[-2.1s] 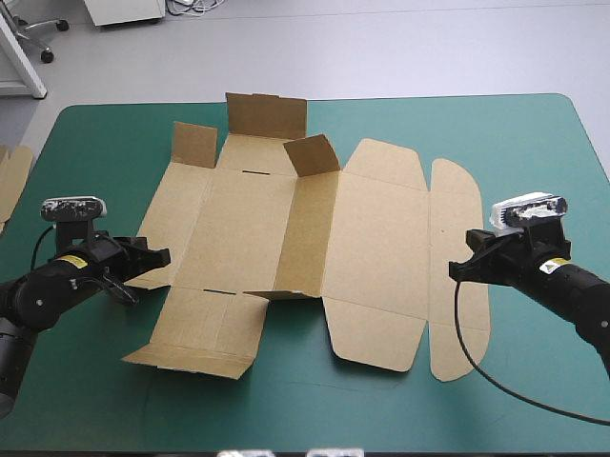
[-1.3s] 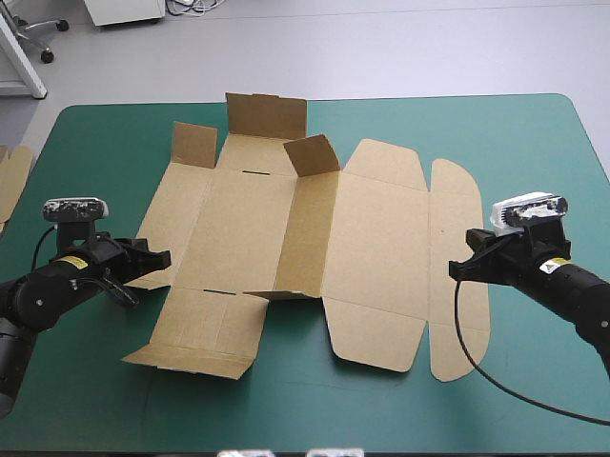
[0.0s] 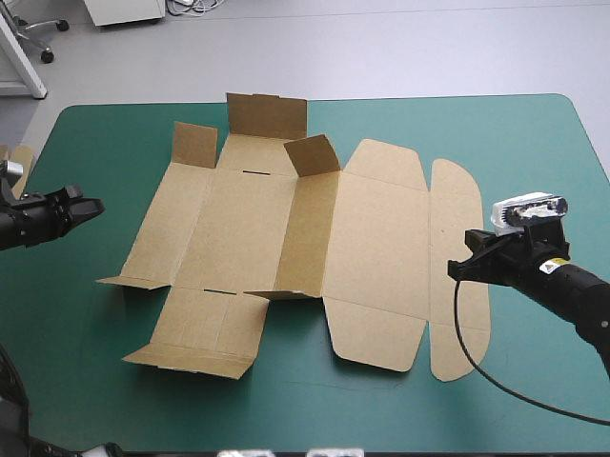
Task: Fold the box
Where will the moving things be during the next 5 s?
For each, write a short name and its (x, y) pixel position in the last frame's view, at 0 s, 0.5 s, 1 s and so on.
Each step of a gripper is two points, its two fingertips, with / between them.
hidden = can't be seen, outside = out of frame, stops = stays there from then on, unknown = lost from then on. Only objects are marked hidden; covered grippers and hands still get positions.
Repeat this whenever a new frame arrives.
brown cardboard box: (301, 241) (301, 241) (301, 241) (301, 241) (304, 241) (322, 238) (346, 235) stops
left gripper: (101, 202)/(104, 208) (87, 211)/(88, 217) (114, 215)/(105, 227) (137, 229)/(120, 246) (152, 232)/(140, 244) (167, 228)/(158, 239) (182, 217)/(181, 223) (167, 193)/(167, 200) (165, 192)/(165, 199) (175, 201)/(175, 208) (170, 212)/(152, 225)
right gripper: (465, 241)/(467, 234) (464, 245)/(466, 238) (464, 246)/(466, 239) (463, 247)/(465, 240) (463, 247)/(465, 241) (464, 246)/(466, 240) (465, 246)/(467, 239) (465, 246)/(466, 239) (463, 246)/(465, 240) (461, 247)/(463, 241) (457, 253)/(459, 246)

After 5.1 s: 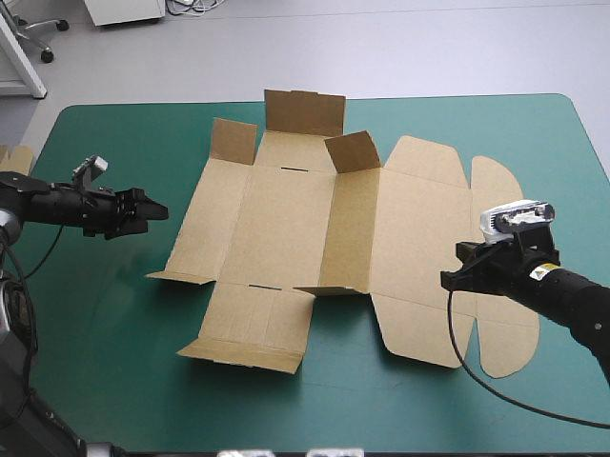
brown cardboard box: (345, 236) (345, 236) (345, 236) (345, 236) (357, 235) (364, 235) (369, 235) (370, 230) (362, 209) (305, 247) (295, 270)
left gripper: (169, 213)/(149, 228) (171, 219)/(152, 235) (176, 222)/(159, 237) (196, 225)/(179, 240) (218, 230)/(208, 238) (229, 234)/(224, 239) (236, 237)/(232, 242) (237, 226)/(233, 231) (206, 197)/(201, 201) (173, 188)/(168, 190) (191, 186)/(187, 185)
right gripper: (457, 253)/(458, 247) (456, 253)/(458, 247) (457, 251)/(459, 245) (457, 251)/(459, 245) (457, 251)/(459, 244) (457, 250)/(459, 244) (457, 250)/(459, 244) (457, 250)/(459, 244) (455, 250)/(457, 243) (454, 244)/(456, 237) (454, 240)/(456, 234)

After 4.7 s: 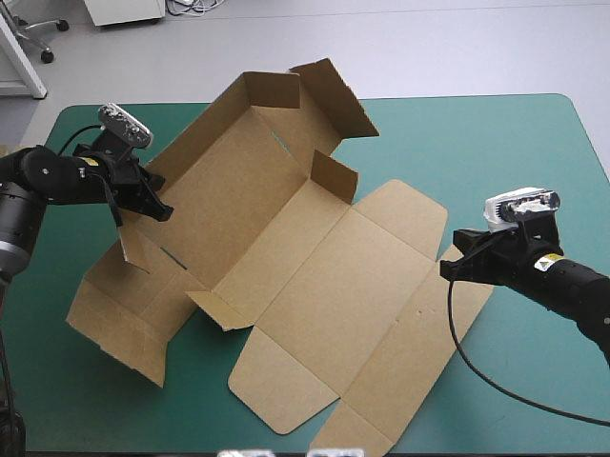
brown cardboard box: (280, 254) (305, 281) (311, 284) (311, 289) (306, 300) (295, 305) (290, 308) (294, 305) (299, 303) (301, 303) (304, 304)
left gripper: (165, 180)/(160, 182) (208, 190)/(204, 187) (231, 185)/(228, 179) (243, 193)/(240, 187) (243, 209)/(240, 204) (233, 220)/(230, 215) (229, 223)/(226, 218) (232, 216)/(229, 210) (235, 209)/(232, 203) (238, 209)/(235, 204) (242, 212)/(239, 206)
right gripper: (454, 240)/(456, 233) (454, 241)/(456, 234) (453, 241)/(455, 235) (453, 241)/(455, 235) (445, 218)/(447, 211) (433, 179)/(434, 172) (420, 153)/(421, 146) (406, 144)/(408, 137) (392, 135)/(394, 128) (384, 131)/(386, 124) (377, 128)/(378, 122)

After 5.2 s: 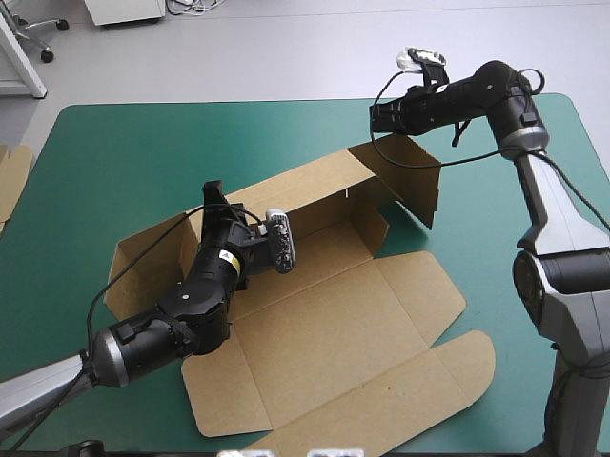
right gripper: (375, 128)/(376, 121) (391, 131)/(393, 125) (393, 130)/(395, 124) (391, 119)/(393, 114) (387, 136)/(389, 130) (391, 149)/(393, 144) (392, 168)/(393, 163) (385, 188)/(386, 182) (379, 200)/(379, 194) (372, 210)/(372, 203) (367, 218)/(366, 211)

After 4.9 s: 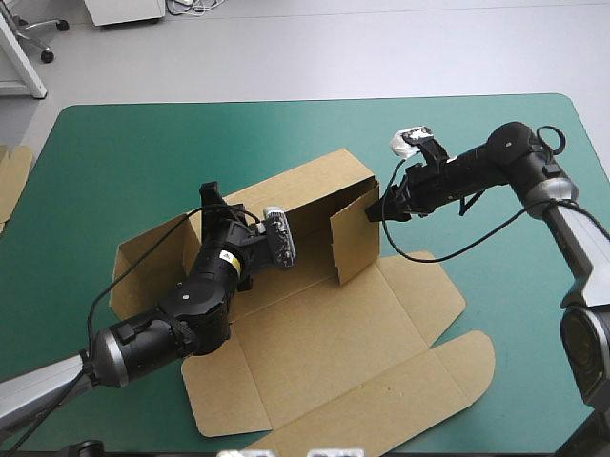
right gripper: (367, 217)/(366, 210) (365, 220)/(364, 213) (372, 220)/(371, 213) (375, 221)/(373, 214) (367, 217)/(365, 211) (359, 214)/(356, 207) (350, 210)/(348, 203) (346, 204)/(345, 197) (341, 198)/(342, 192) (345, 192)/(349, 187) (348, 191)/(353, 187)

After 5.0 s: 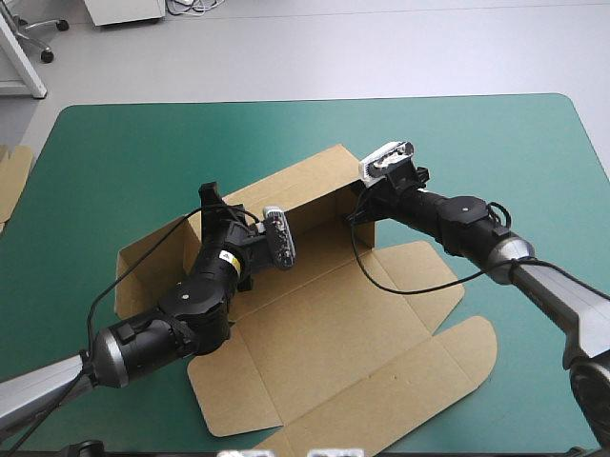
brown cardboard box: (305, 305) (305, 309) (306, 311) (306, 311) (306, 311) (306, 311) (313, 315) (313, 302) (319, 303) (337, 296) (348, 309)
left gripper: (243, 212)/(240, 207) (260, 251)/(255, 224) (274, 273)/(271, 231) (231, 238)/(229, 209) (176, 192)/(175, 180) (121, 145)/(122, 151) (118, 159)/(120, 167) (119, 163)/(121, 170) stops
right gripper: (348, 191)/(353, 187) (347, 194)/(352, 189) (346, 196)/(351, 191) (346, 196)/(350, 191) (345, 196)/(350, 191) (345, 195)/(350, 190) (363, 195)/(368, 191) (378, 173)/(383, 169) (380, 173)/(385, 169) (386, 179)/(391, 177) (382, 193)/(387, 190)

